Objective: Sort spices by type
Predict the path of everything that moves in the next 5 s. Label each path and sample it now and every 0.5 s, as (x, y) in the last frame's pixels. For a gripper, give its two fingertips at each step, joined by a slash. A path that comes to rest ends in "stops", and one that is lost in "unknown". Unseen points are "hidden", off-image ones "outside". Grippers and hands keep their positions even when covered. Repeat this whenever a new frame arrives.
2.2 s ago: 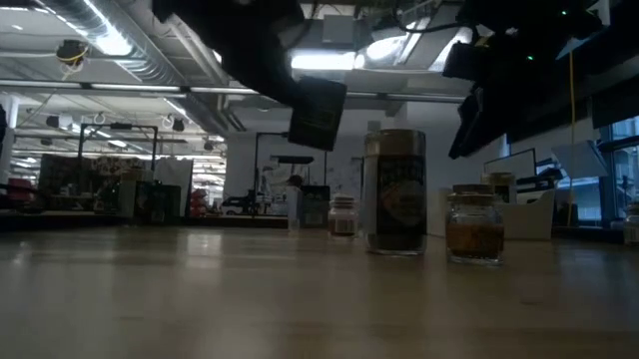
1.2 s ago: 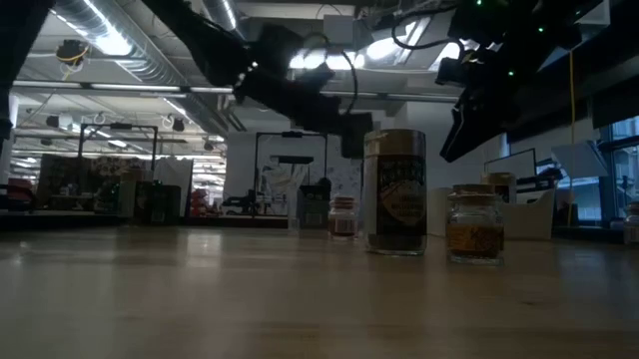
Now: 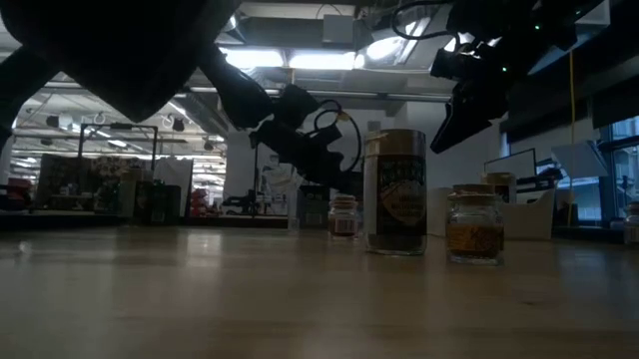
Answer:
black rectangular spice tin: (360, 194) (358, 199) (356, 203) stops
robot's left gripper: (348, 190)/(352, 191) (354, 179)/(359, 179) (349, 193)/(353, 194) (348, 194)/(354, 195) (341, 147)/(346, 147) (302, 120)/(306, 121) (233, 146)/(239, 151) (193, 156)/(192, 162) (175, 176)/(168, 182) (173, 189)/(163, 196) (174, 185)/(169, 188)

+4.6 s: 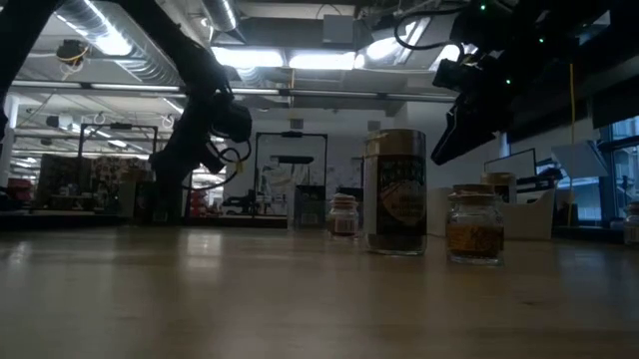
black rectangular spice tin: (164, 204) (171, 197) (231, 174) (291, 150) (339, 136) (340, 166) (341, 195) (343, 208) stops
robot's left gripper: (171, 190)/(163, 196) (181, 178)/(177, 182) (242, 133)/(240, 137) (298, 116)/(299, 119) (332, 124)/(334, 127) (337, 162)/(339, 166) (336, 188)/(337, 192) (338, 186)/(340, 194) (345, 158)/(348, 165) (330, 136)/(336, 139) (306, 130)/(314, 129)

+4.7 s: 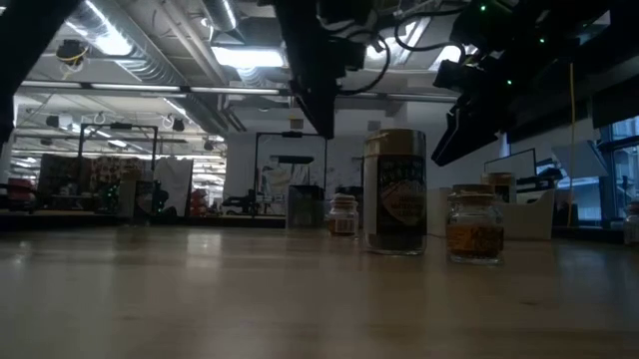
tall spice jar with gold lid: (395, 192) (395, 192) (395, 192) (395, 192) (395, 192) (395, 192) (397, 181) (421, 137) (449, 125) (447, 154) (446, 179)
robot's left gripper: (323, 134)/(329, 137) (298, 134)/(306, 131) (289, 165)/(297, 159) (315, 151)/(323, 141) (316, 165)/(325, 155) stops
robot's right gripper: (439, 163)/(436, 159) (438, 161)/(434, 159) (417, 107)/(403, 124) (408, 64)/(375, 97) (402, 114)/(369, 138) (400, 148)/(367, 168) (387, 149)/(362, 164) (413, 110)/(403, 116) (437, 105)/(444, 102) (439, 140)/(451, 135) (429, 165)/(442, 163)

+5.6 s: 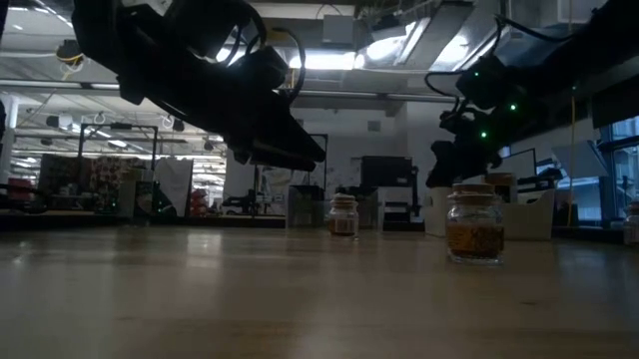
small corked glass jar with barcode label: (343, 217) (343, 217) (343, 217) (343, 217) (343, 217) (343, 217) (324, 178) (245, 108) (123, 55) (2, 28) hidden
robot's left gripper: (315, 168)/(324, 159) (315, 168)/(324, 159) (314, 171)/(325, 160) (330, 178)/(349, 171) (338, 200)/(359, 200) (344, 206)/(356, 207) (336, 174)/(345, 172) (268, 92)/(270, 79) (152, 56)/(144, 27) outside outside
robot's right gripper: (430, 185)/(447, 185) (430, 185)/(448, 184) (427, 148)/(442, 150) (426, 145)/(439, 148) (429, 149)/(442, 151) (429, 150)/(442, 152) (430, 152)/(442, 155) (425, 146)/(435, 154) (402, 113)/(408, 127) (377, 117)/(383, 131) (371, 114)/(377, 129)

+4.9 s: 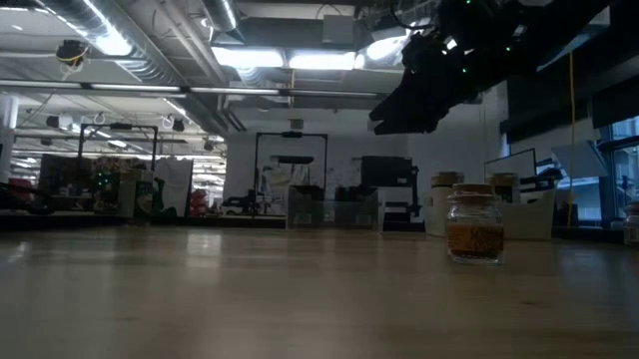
small corked glass jar with orange label: (474, 224) (474, 224) (474, 224) (474, 224) (474, 224) (474, 224) (474, 224) (474, 224) (473, 224) (443, 194) (373, 120)
robot's left gripper: outside outside outside outside (138, 50)/(128, 3) (285, 84)/(290, 55) (360, 140)/(374, 118) (448, 146)/(475, 131) (462, 204)/(496, 198) (473, 198)/(493, 196) (446, 148)/(465, 138)
robot's right gripper: (371, 114)/(376, 129) (370, 115)/(377, 130) (370, 114)/(377, 129) (371, 116)/(378, 131) (384, 121)/(385, 137) (429, 114)/(419, 129) (466, 136)/(449, 149) (493, 157)/(474, 170) (496, 163)/(476, 174) (489, 162)/(472, 172) (487, 161)/(471, 171)

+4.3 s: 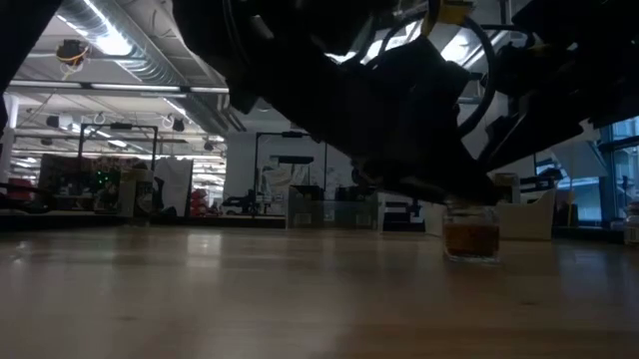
small corked glass jar with orange label: (471, 223) (401, 150) (331, 76) (155, 34) (18, 18) hidden hidden hidden hidden hidden hidden
robot's left gripper: (469, 199)/(494, 195) (472, 181)/(493, 176) (371, 76)/(383, 57) (206, 12)/outside outside outside outside outside outside outside outside
robot's right gripper: (491, 162)/(473, 173) (488, 162)/(472, 172) (487, 160)/(471, 170) (486, 160)/(470, 170) (485, 159)/(470, 170) (485, 158)/(470, 170) (485, 159)/(470, 170) (481, 160)/(469, 170) (480, 159)/(469, 169) (477, 155)/(466, 167) (477, 155)/(466, 167)

